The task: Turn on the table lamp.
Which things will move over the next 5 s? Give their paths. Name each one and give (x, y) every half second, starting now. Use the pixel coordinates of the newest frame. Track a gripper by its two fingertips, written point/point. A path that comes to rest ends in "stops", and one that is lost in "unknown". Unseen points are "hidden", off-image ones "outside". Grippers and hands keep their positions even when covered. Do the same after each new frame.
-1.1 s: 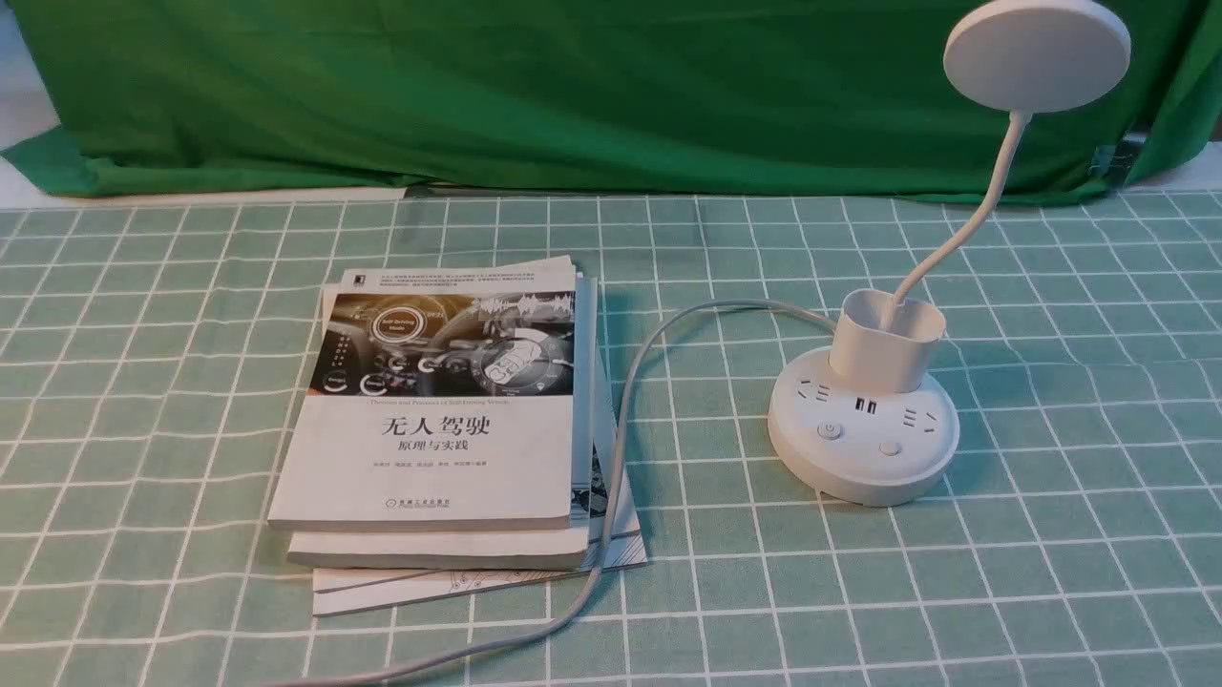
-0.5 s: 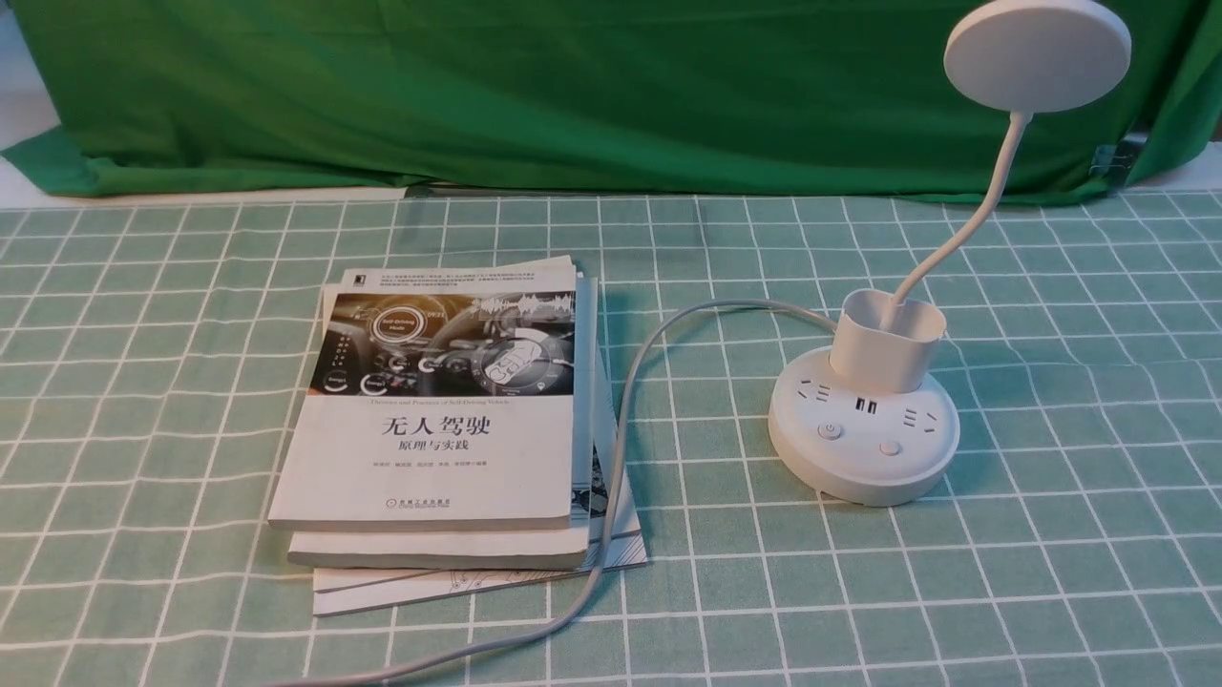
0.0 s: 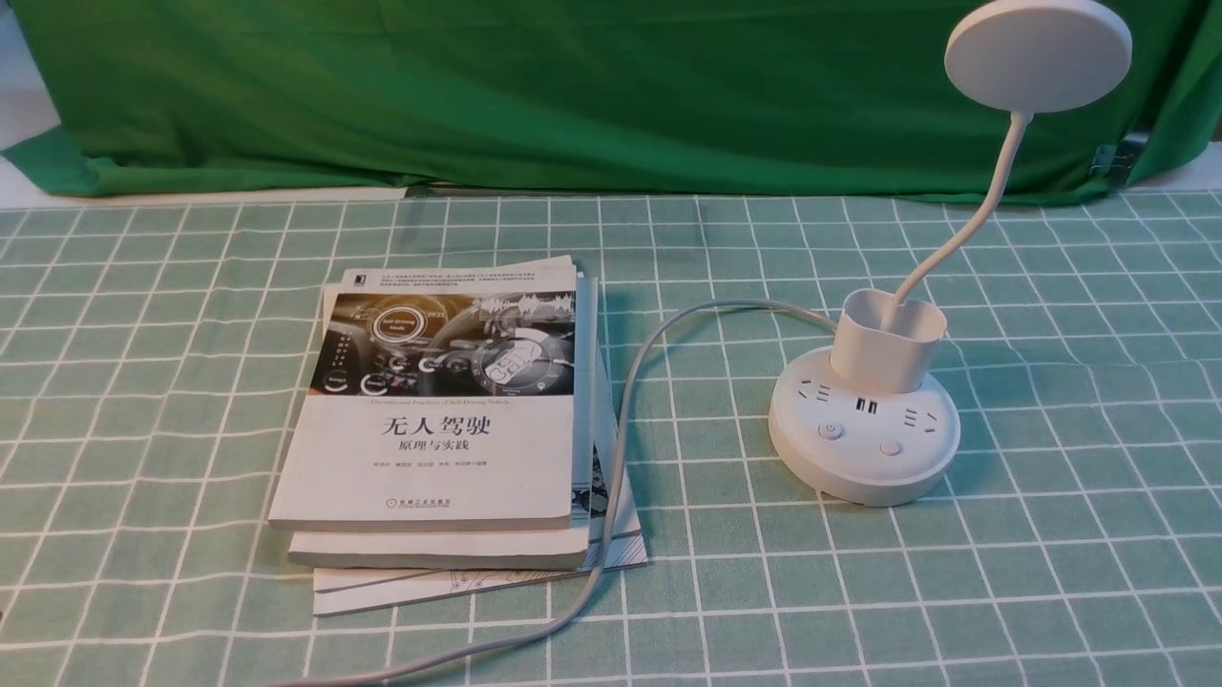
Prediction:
black robot gripper: outside outside outside outside (992, 526)/(978, 493) (892, 477)/(881, 457) (868, 468)/(858, 448) (903, 437)/(892, 416) (1148, 405)/(1139, 376) outside outside

